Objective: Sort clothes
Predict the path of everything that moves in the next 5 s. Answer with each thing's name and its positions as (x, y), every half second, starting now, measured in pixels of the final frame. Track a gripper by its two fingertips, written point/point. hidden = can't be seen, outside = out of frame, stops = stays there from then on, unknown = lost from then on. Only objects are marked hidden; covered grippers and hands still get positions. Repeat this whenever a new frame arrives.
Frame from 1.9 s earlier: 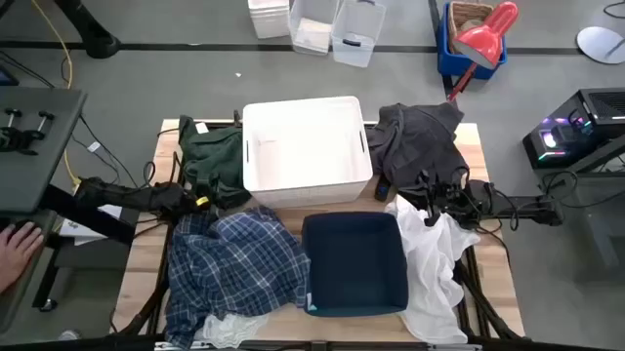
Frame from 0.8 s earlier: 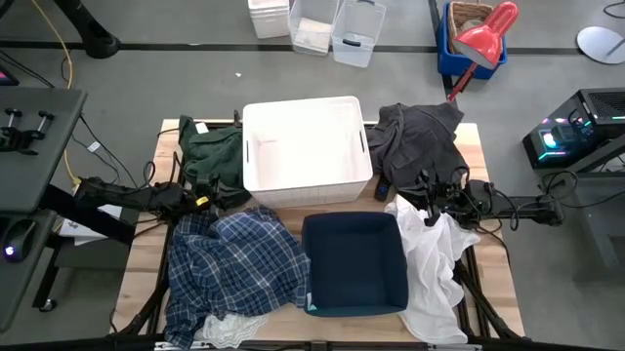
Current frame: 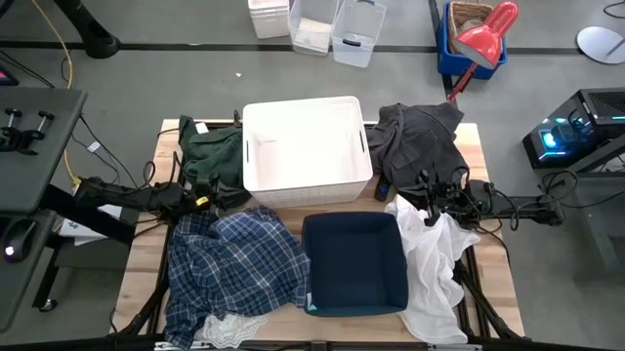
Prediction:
white plastic basket: (307, 151) (307, 151) (307, 151) (307, 151) (307, 151) (307, 151) (307, 151) (307, 151) (307, 151) (294, 153) (294, 153)
robot's left gripper: (247, 193)/(247, 194) (245, 168)/(245, 168) (292, 147)/(294, 149) (289, 131)/(291, 136) (256, 132)/(259, 138) (257, 137)/(260, 143) stops
robot's right gripper: (397, 190)/(397, 190) (397, 191)/(397, 190) (397, 191)/(397, 191) (400, 186)/(400, 186) (426, 155)/(426, 155) (390, 180)/(394, 172) (400, 169)/(416, 165) (398, 153)/(414, 155) (394, 160)/(410, 161) (400, 167)/(401, 167) (406, 150)/(407, 150)

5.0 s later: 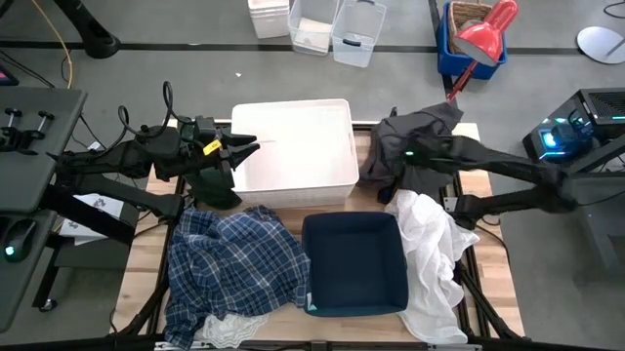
dark gray garment: (410, 150) (401, 122) (351, 115) (308, 110) (301, 131) (295, 153) stops
robot's left gripper: (257, 139)/(260, 145) (257, 139)/(260, 145) (256, 136)/(259, 142) (255, 135)/(258, 141) (255, 136)/(258, 141) (255, 136)/(258, 142) (267, 154)/(269, 161) (249, 228)/(247, 246) (221, 239)/(228, 257) (233, 258)/(242, 271) (242, 264)/(243, 266)
robot's right gripper: (406, 150)/(407, 150) (415, 87)/(415, 87) (353, 63)/(353, 63) (303, 34)/(303, 34) (265, 78)/(265, 77) (293, 138)/(297, 132) (321, 179)/(323, 166) (355, 148)/(362, 135) (359, 145)/(366, 132) stops

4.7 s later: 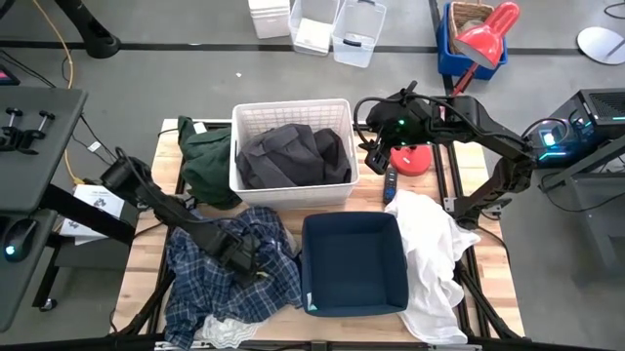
blue plaid shirt: (229, 269) (240, 262) (248, 224) (251, 99) (276, 113) (272, 151) (271, 157) (271, 157) (271, 157) (272, 155) (274, 147)
small white cloth: (280, 244) hidden hidden (315, 204) (318, 213) (310, 222) stops
robot's left gripper: (235, 258)/(243, 270) (246, 267)/(246, 269) (239, 200)/(239, 201) (216, 49)/(218, 52) (285, 76)/(286, 78) (293, 134)/(299, 147) (269, 144)/(279, 157) (222, 233)/(234, 242) (207, 230)/(223, 232) (228, 223)/(242, 225) (259, 228)/(259, 228)
robot's right gripper: (360, 146)/(367, 132) (360, 146)/(367, 132) (360, 142)/(368, 128) (357, 138)/(366, 124) (359, 133)/(369, 120) stops

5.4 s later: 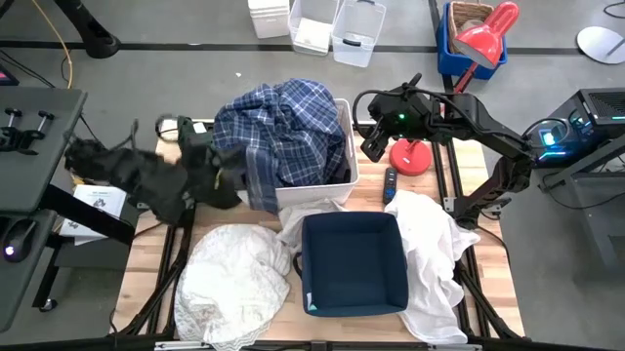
dark gray garment: (294, 157) (294, 157) (294, 157) (294, 158) (296, 162) (299, 173) (299, 170) (298, 166) (301, 180) stops
blue plaid shirt: (277, 137) (280, 143) (281, 143) (284, 143) (298, 143) (302, 154) (300, 147) (297, 138) (303, 157) stops
small white cloth: (309, 223) (309, 223) (309, 223) (309, 223) (309, 225) (309, 232) stops
white plastic basket: (294, 153) (294, 153) (294, 153) (294, 153) (295, 155) (296, 164) (297, 162) (297, 158) (300, 171) stops
robot's left gripper: (247, 145)/(247, 145) (296, 131)/(296, 131) (256, 148)/(256, 148) (262, 173)/(262, 173) (320, 161)/(320, 161) (310, 213)/(310, 213) (314, 189)/(314, 189) (314, 182)/(314, 182) (312, 162)/(312, 162) (311, 110)/(317, 112) (281, 89)/(291, 86)

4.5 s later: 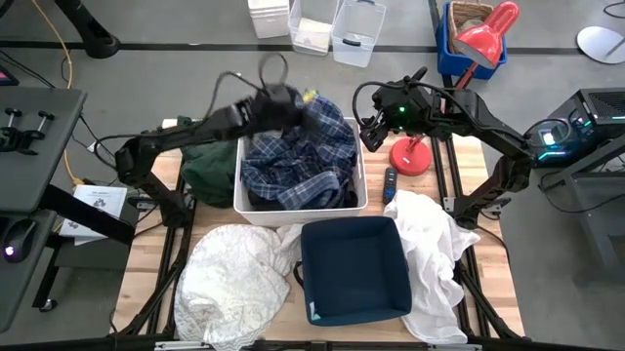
dark gray garment: (301, 180) (301, 180) (301, 180) (301, 180) (301, 180) (302, 191) (302, 191) (302, 191) (301, 192) (297, 179) (298, 160)
blue plaid shirt: (303, 158) (303, 158) (303, 158) (303, 158) (303, 158) (307, 168) (304, 175) (305, 175) (302, 177) (295, 163) (294, 143)
white plastic basket: (300, 171) (300, 171) (300, 171) (300, 171) (300, 171) (302, 178) (302, 178) (302, 178) (300, 178) (295, 167) (297, 150)
navy fabric bin: (355, 271) (355, 271) (355, 271) (355, 271) (355, 271) (356, 288) stops
robot's left gripper: (311, 110)/(317, 112) (281, 89)/(291, 86) (290, 108)/(292, 107) (271, 99)/(271, 99) (296, 97)/(296, 97) (325, 93)/(325, 93) (343, 114)/(343, 114) (339, 170)/(339, 170) (301, 191)/(301, 191) (289, 179)/(289, 179) (304, 151)/(304, 151)

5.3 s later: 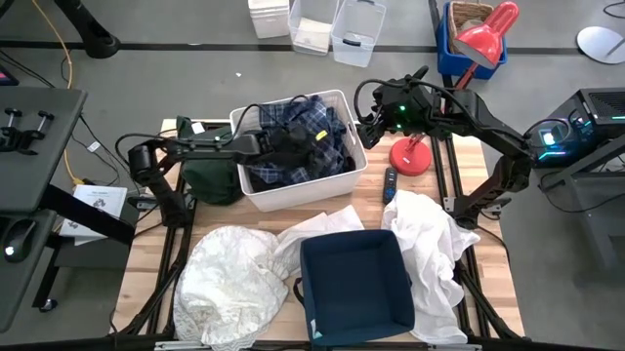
white lace garment: (231, 286) (231, 286) (231, 286) (231, 286) (231, 286) (231, 286) (233, 294) (269, 174) (298, 99) (288, 137) (303, 135)
robot's left gripper: (322, 157)/(322, 157) (309, 186)/(309, 186) (274, 219)/(274, 227) (230, 262)/(234, 279) (219, 267)/(228, 281) (219, 271)/(229, 283) (231, 288)/(231, 288) (256, 180)/(256, 180) (270, 82)/(270, 82) (318, 129)/(318, 129) (332, 111)/(332, 111)
robot's right gripper: (359, 120)/(371, 110) (359, 120)/(371, 110) (358, 124)/(369, 113) (370, 135)/(380, 123) (379, 187)/(386, 175) (386, 210)/(395, 202) (386, 210)/(394, 201) (385, 206)/(394, 198) (382, 200)/(392, 192) stops

